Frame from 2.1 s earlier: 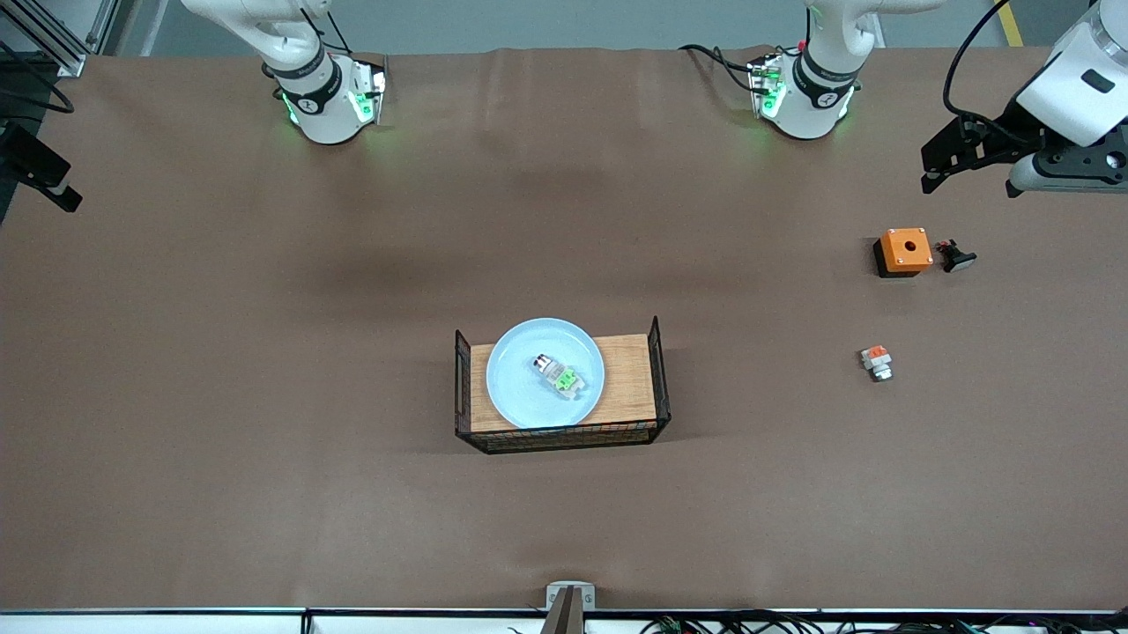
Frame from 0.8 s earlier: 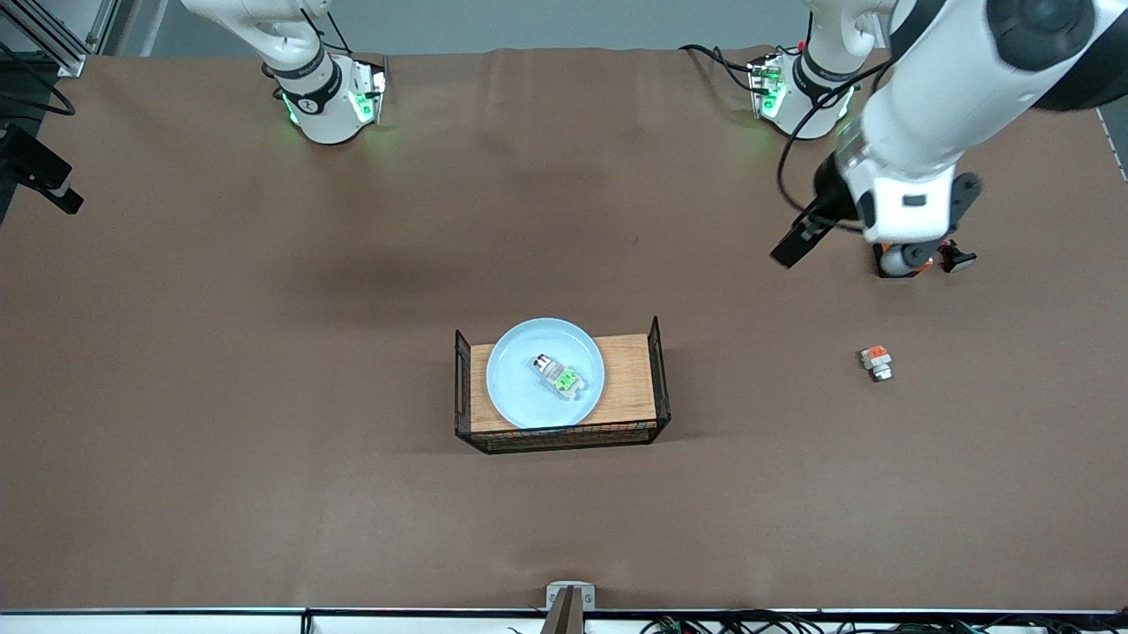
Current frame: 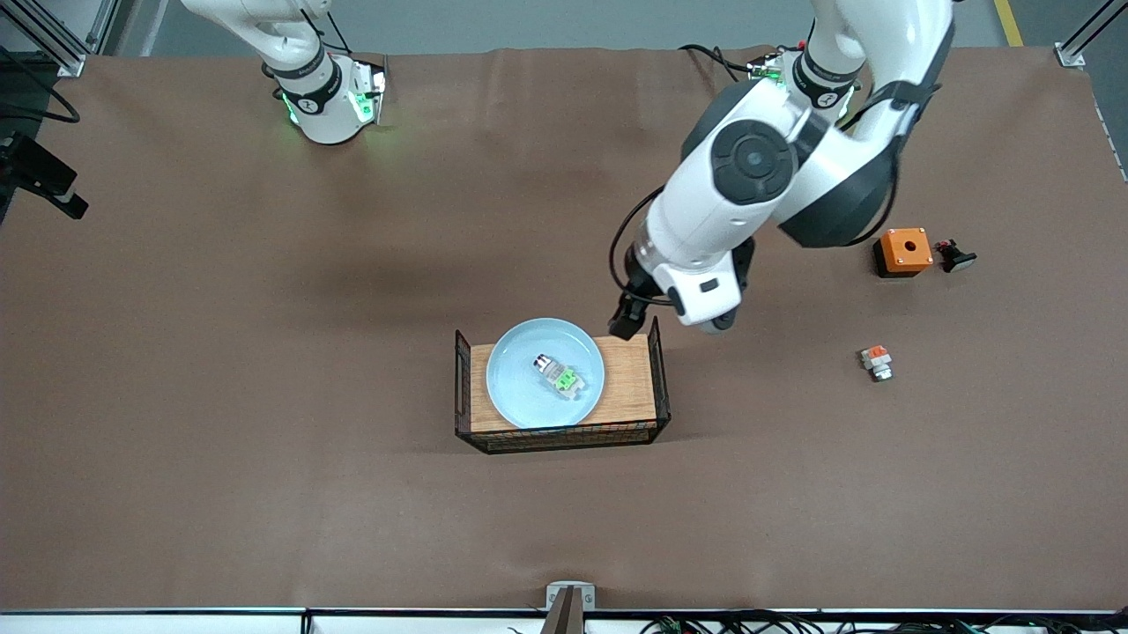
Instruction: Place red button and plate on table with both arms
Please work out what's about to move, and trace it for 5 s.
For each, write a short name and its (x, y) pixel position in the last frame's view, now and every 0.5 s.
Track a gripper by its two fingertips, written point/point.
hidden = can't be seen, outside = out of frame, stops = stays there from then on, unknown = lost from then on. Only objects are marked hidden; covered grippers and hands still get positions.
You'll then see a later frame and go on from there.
grey and green push button: (559, 375) (559, 375) (559, 375) (559, 375) (559, 375) (561, 375) (553, 366) (567, 360) (631, 352) (732, 343) (838, 330)
robot's left gripper: (615, 325)/(635, 270) (556, 352)/(577, 304) (553, 368)/(583, 326) (548, 374)/(584, 338) (554, 392)/(589, 356) (553, 396)/(587, 361) (557, 386)/(573, 370) (567, 382)/(584, 364) (601, 367)/(619, 349) (687, 352)/(710, 337) (826, 359)/(853, 350)
robot's right gripper: (4, 207)/(81, 213) (11, 214)/(86, 220) (39, 210)/(108, 226) (112, 203)/(167, 233) (244, 210)/(284, 254) (368, 235)/(398, 284) (416, 264)/(435, 315) (463, 279)/(472, 331) (503, 288)/(510, 339) (515, 297)/(521, 346) (518, 310)/(523, 350)

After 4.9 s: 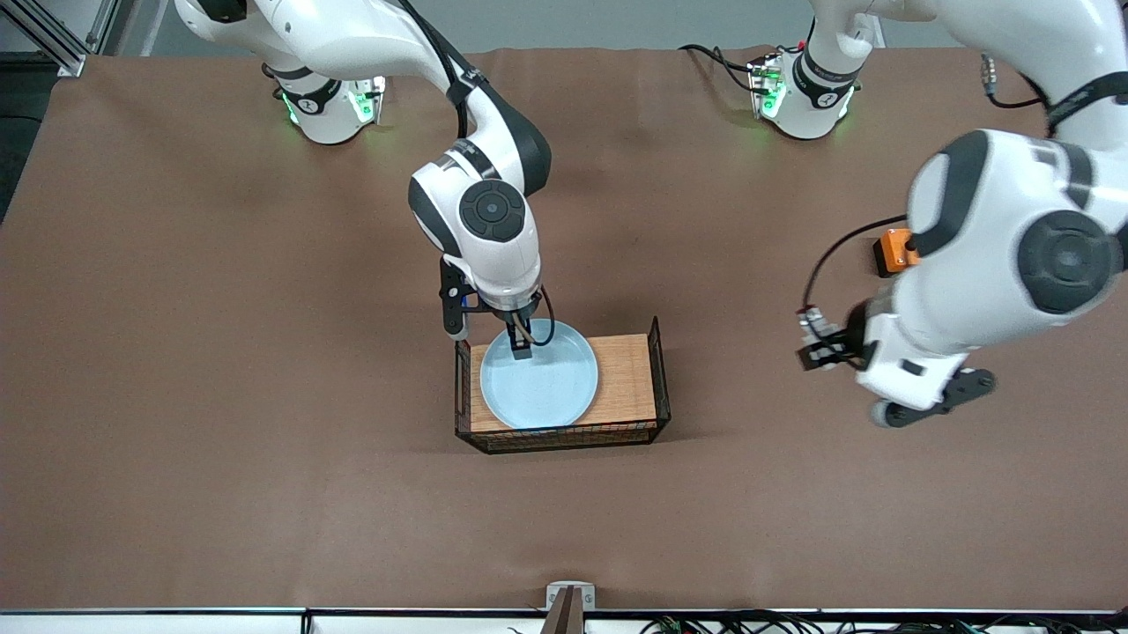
light blue plate: (539, 375) (539, 375) (541, 375) (534, 357) (527, 339) (491, 304) (343, 271) (222, 303) (224, 332) (247, 353) (260, 363)
grey and green push button: (820, 335) (950, 301) (959, 250) (908, 284) (856, 318) (820, 346) (823, 361) stops
robot's left gripper: (805, 359)/(832, 349) (931, 326)/(961, 321) (938, 270)/(970, 267) (875, 292)/(902, 290) (822, 330)/(845, 329) (810, 361)/(832, 360) (816, 376)/(837, 375) (810, 380)/(846, 379) (828, 367)/(880, 362) (890, 277)/(956, 281) (947, 200)/(1020, 202)
robot's right gripper: (517, 308)/(523, 350) (522, 322)/(524, 342) (525, 328)/(525, 331) (528, 329)/(528, 330) (525, 313)/(525, 314) (474, 233)/(475, 235) (295, 214)/(296, 215) (140, 280)/(141, 281) (160, 330)/(162, 330) (189, 361)/(190, 361) (212, 372)/(214, 372)

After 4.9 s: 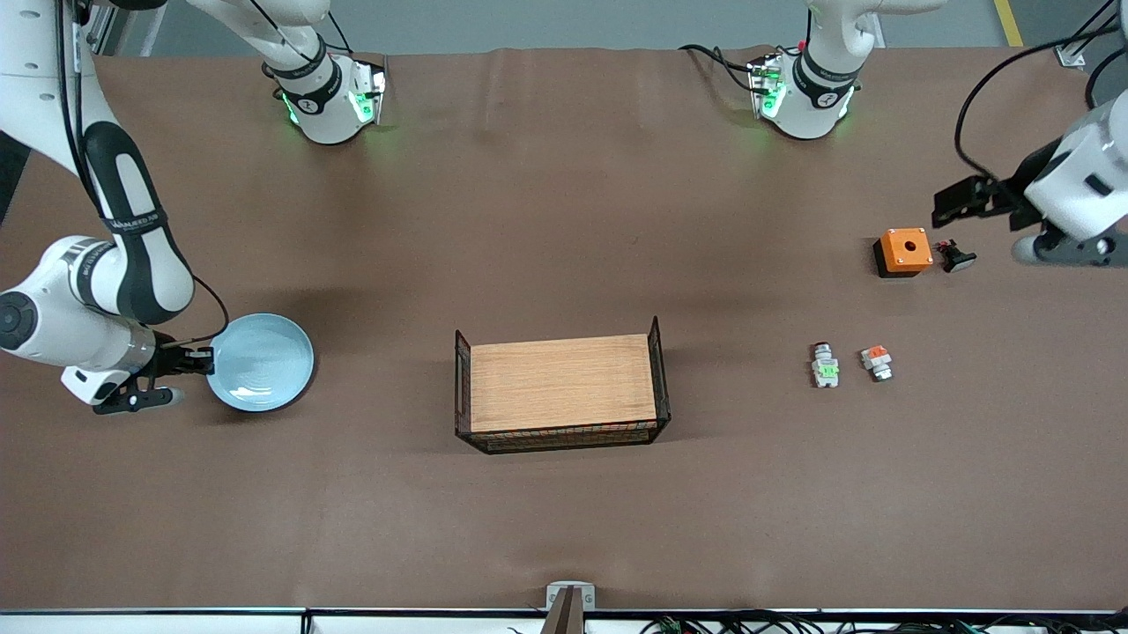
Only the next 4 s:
robot's left gripper: (936, 222)/(1008, 224) (958, 173)/(1033, 175) (966, 173)/(1043, 175) (969, 186)/(1050, 187) (964, 186)/(1045, 188) (950, 188)/(1029, 192) stops
robot's right gripper: (207, 369)/(208, 369) (216, 377)/(217, 377) (187, 379)/(220, 378) (111, 330)/(161, 342) (57, 272)/(117, 286) (76, 259)/(140, 272) (108, 255)/(176, 265) (91, 231)/(162, 240) (95, 227)/(166, 236)

